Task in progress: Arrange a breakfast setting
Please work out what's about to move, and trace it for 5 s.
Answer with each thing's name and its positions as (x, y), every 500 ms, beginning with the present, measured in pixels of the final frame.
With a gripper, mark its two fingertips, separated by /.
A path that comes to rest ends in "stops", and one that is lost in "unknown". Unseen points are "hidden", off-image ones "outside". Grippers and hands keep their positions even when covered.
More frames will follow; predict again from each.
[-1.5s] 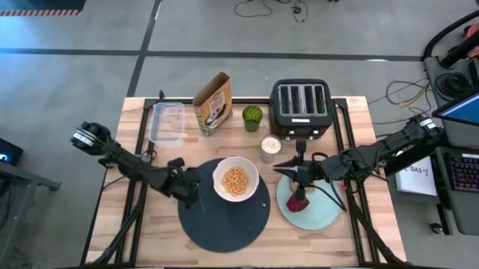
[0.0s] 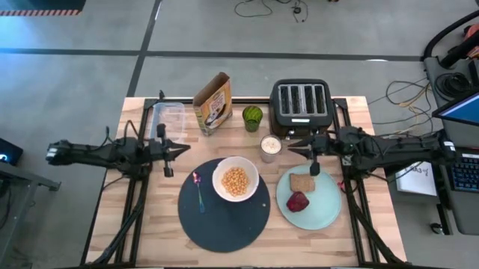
robot's left gripper: (192, 147)/(192, 147) (184, 148)/(184, 148) (189, 154)/(189, 154) (190, 157)/(190, 157) stops
robot's right gripper: (288, 148)/(288, 146) (300, 143)/(300, 142) (307, 145)/(307, 143) (301, 151)/(301, 150) stops

